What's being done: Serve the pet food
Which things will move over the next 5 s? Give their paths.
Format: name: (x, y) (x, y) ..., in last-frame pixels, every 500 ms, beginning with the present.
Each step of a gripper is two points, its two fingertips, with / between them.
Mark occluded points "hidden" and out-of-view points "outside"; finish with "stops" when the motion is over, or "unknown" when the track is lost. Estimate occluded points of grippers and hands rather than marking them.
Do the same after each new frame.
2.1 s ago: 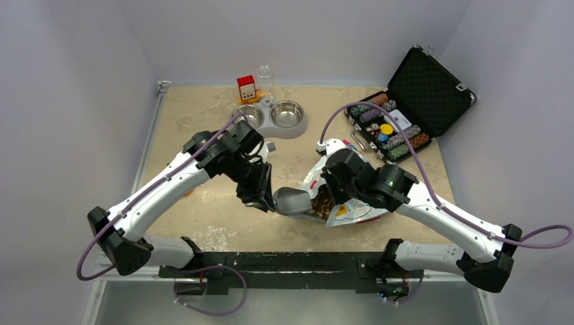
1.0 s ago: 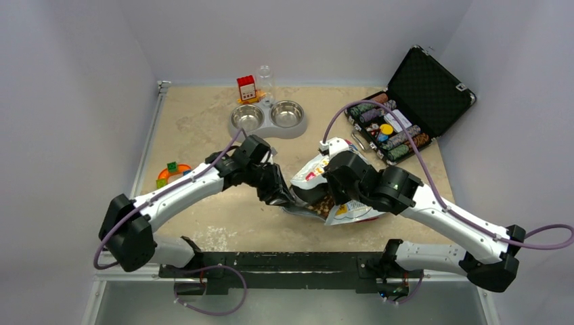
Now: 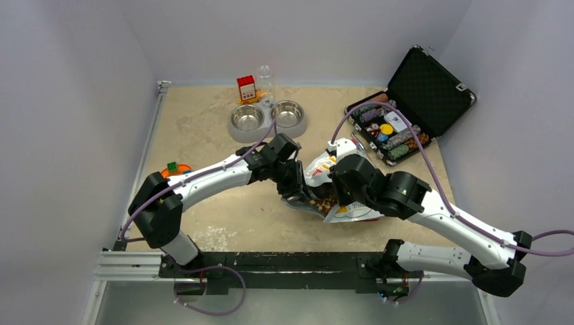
metal scoop: (314, 191) (319, 193) (322, 195) (320, 194) (313, 191) (315, 188) (311, 188) (298, 187) (286, 157) (256, 123) (246, 119)
robot's left gripper: (305, 199)/(310, 198) (310, 203)/(313, 202) (316, 205)/(319, 204) (309, 208)/(310, 207) (295, 214)/(297, 212) (301, 211)/(303, 209) (296, 213)/(297, 210) (283, 215)/(283, 213) (279, 188)/(280, 185) (257, 143)/(257, 139) (249, 140)/(250, 136)
robot's right gripper: (333, 190)/(333, 190) (337, 194)/(337, 194) (340, 194)/(340, 194) (344, 195)/(344, 195) (345, 187)/(345, 187) (346, 180)/(346, 180) (350, 179)/(350, 179) (348, 179)/(348, 179) (351, 179)/(351, 179) (351, 180)/(351, 180) (345, 180)/(345, 180)

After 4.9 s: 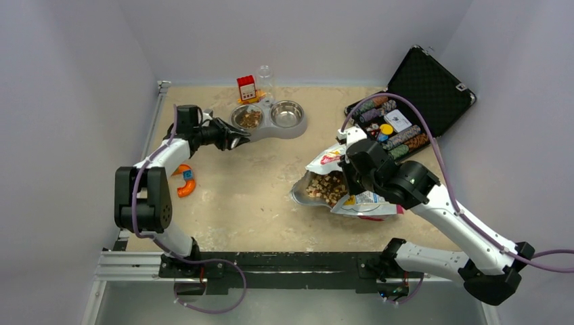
metal scoop: (246, 118) (244, 119) (240, 120) (239, 122) (238, 123) (240, 122) (240, 121) (238, 118) (238, 116) (245, 124) (269, 164)
robot's left gripper: (249, 139)/(250, 135) (249, 136)/(250, 132) (244, 131)/(245, 127) (242, 128)/(243, 124) (240, 127)/(241, 123) (244, 123)/(246, 119) (246, 122)/(248, 119) (246, 121)/(247, 117) (246, 123)/(247, 119) (246, 116)/(248, 112) (259, 182)/(262, 180)
robot's right gripper: (345, 180)/(345, 180) (344, 179)/(344, 179) (343, 177)/(343, 177) (342, 175)/(342, 175) (341, 172)/(341, 172) (340, 171)/(341, 171) (340, 169)/(340, 169) (340, 167)/(340, 167) (340, 167)/(340, 167) (341, 166)/(341, 166) (349, 168)/(349, 167)

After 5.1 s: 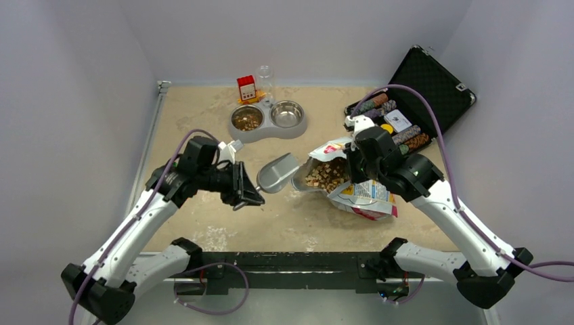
metal scoop: (275, 175) (288, 183) (300, 190) (308, 193) (331, 193) (333, 192) (331, 191) (329, 193) (325, 192) (322, 192) (316, 192)
robot's left gripper: (261, 202)/(264, 200) (272, 215)/(275, 214) (277, 221)/(281, 220) (292, 209)/(297, 208) (323, 210)/(328, 209) (334, 214)/(337, 212) (322, 213)/(324, 211) (314, 219)/(316, 217) (313, 213)/(314, 211) (307, 215)/(308, 213) (300, 218)/(302, 216)
robot's right gripper: (347, 169)/(347, 169) (335, 181)/(335, 181) (334, 183)/(334, 183) (340, 186)/(340, 186) (339, 188)/(339, 188) (348, 190)/(348, 190) (353, 189)/(353, 189) (352, 188)/(352, 188) (352, 187)/(352, 187) (351, 185)/(351, 185) (350, 176)/(350, 176)

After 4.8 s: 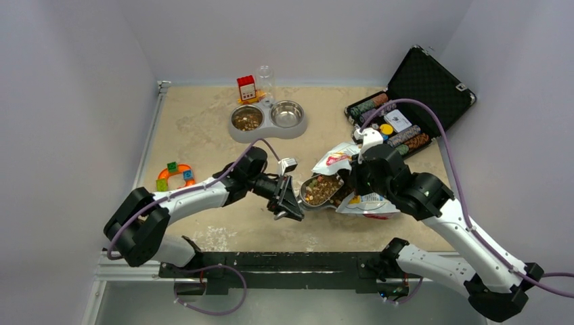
metal scoop: (317, 192) (314, 192) (309, 189) (301, 159) (290, 122) (283, 113) stops
robot's left gripper: (302, 218)/(304, 216) (296, 222)/(297, 220) (291, 223)/(292, 221) (287, 197)/(288, 195) (287, 148)/(288, 144) (285, 133)/(286, 129) (286, 128)/(287, 124) (286, 129)/(287, 125) (289, 122)/(290, 118) (292, 119)/(293, 116) (296, 118)/(297, 114)

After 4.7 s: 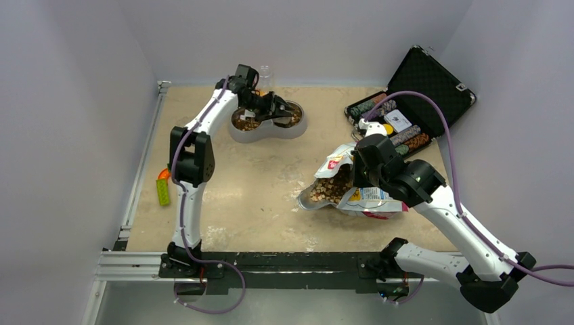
metal scoop: (282, 117) (283, 118) (282, 119) (281, 119) (283, 118) (302, 158) (309, 174) (315, 189) (318, 188) stops
robot's left gripper: (294, 115)/(295, 111) (297, 116)/(297, 112) (296, 117)/(296, 113) (295, 119)/(295, 116) (290, 118)/(292, 114) (281, 197)/(285, 195) (284, 216)/(288, 216) (296, 215)/(300, 215) (322, 215)/(325, 211) (308, 208)/(315, 203) (306, 201)/(310, 199)

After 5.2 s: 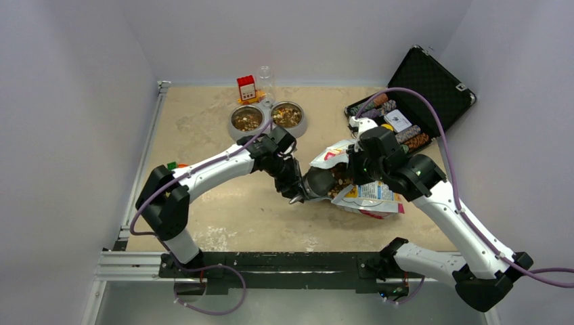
metal scoop: (317, 183) (329, 180) (338, 179) (334, 178) (330, 183) (330, 187) (336, 186) (330, 183) (328, 183) (326, 184) (319, 191)
robot's left gripper: (304, 201)/(308, 198) (319, 191)/(322, 187) (327, 192)/(330, 190) (317, 197)/(320, 195) (309, 201)/(311, 199) (317, 203)/(321, 201) (326, 203)/(329, 201) (316, 201)/(318, 199) (320, 198)/(321, 195) (311, 204)/(313, 201) (301, 213)/(303, 211)

